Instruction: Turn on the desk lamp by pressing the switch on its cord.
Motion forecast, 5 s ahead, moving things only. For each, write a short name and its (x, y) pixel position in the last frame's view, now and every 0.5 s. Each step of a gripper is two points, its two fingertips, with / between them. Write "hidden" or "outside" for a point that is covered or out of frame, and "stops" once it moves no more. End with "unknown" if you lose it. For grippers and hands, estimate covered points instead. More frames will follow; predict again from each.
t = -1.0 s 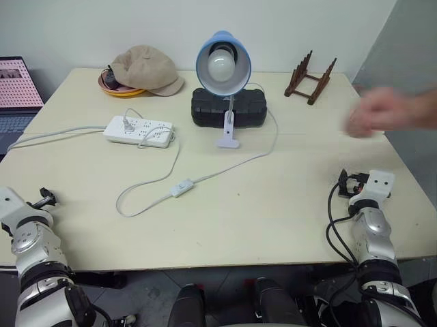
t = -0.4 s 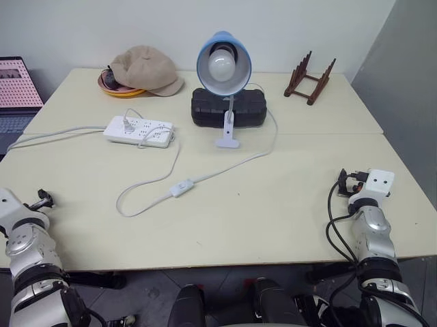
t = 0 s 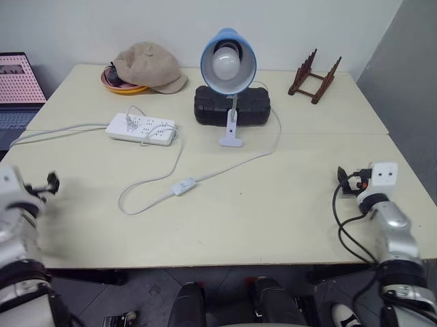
white inline cord switch: (182, 188) (182, 188) (182, 188) (182, 188) (182, 188) (182, 188) (186, 181) (228, 173) (230, 172) stops
left gripper: (15, 176)/(53, 173) (163, 164)/(173, 189) (173, 172)/(182, 199) (177, 175)/(185, 199) (177, 178)/(185, 198) (178, 183)/(184, 198) (180, 181)/(188, 191) (221, 174)/(229, 185) (225, 172)/(233, 184) stops
right gripper: (339, 166)/(374, 168) (284, 204)/(294, 182) (281, 206)/(295, 184) (281, 206)/(296, 185) (283, 206)/(298, 186) (283, 206)/(300, 187) (263, 209)/(278, 192) (238, 161)/(242, 170) (226, 167)/(233, 175) (224, 170)/(231, 176) (225, 174)/(231, 177)

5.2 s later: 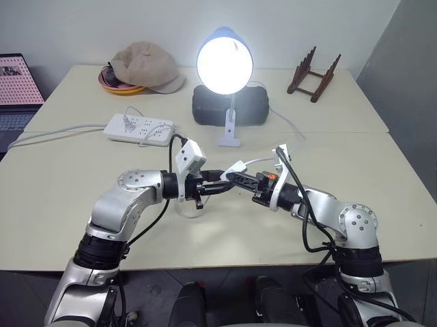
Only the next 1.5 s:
white inline cord switch: (234, 171) (228, 176) (227, 181) (227, 184)
left gripper: (227, 173)/(235, 185) (222, 175)/(228, 187) (201, 168)/(207, 187) (175, 163)/(184, 188)
right gripper: (226, 175)/(231, 177) (262, 193)/(278, 179) (273, 203)/(289, 181) (281, 208)/(294, 182)

